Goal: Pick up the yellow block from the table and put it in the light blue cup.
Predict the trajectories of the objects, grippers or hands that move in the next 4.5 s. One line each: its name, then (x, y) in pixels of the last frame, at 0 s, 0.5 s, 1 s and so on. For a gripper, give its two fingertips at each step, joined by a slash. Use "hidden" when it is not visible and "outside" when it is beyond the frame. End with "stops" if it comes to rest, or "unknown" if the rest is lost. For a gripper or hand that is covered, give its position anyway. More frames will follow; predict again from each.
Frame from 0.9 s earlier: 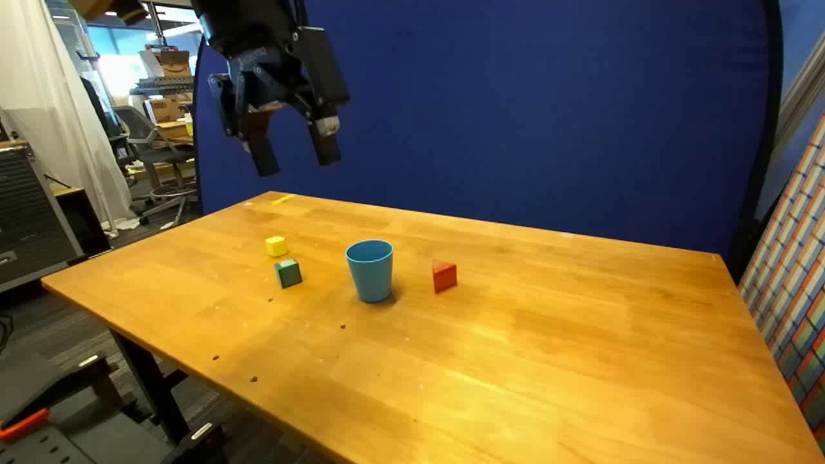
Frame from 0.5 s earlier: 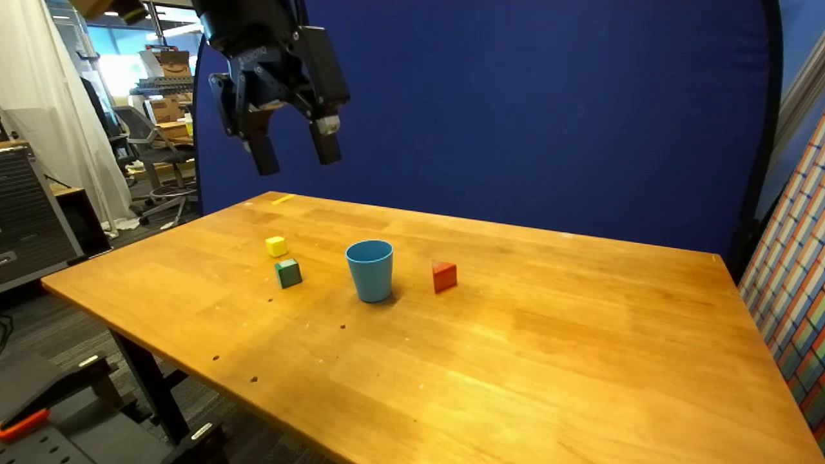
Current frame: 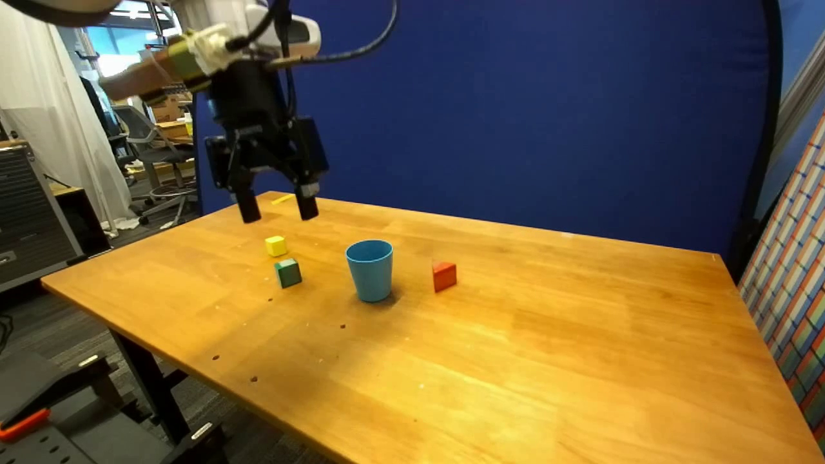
yellow block: (276, 246) (276, 246) hidden hidden (280, 238) (280, 238) (304, 226) (351, 191) (383, 194) (375, 229)
gripper: (312, 216)/(257, 221) (253, 283)/(201, 280) (259, 289)/(212, 292) (285, 262)/(243, 270) (302, 241)/(263, 251) (300, 238)/(271, 247) (306, 236)/(292, 240) (368, 190)/(354, 196) (405, 190)/(389, 197) (396, 242)/(379, 246)

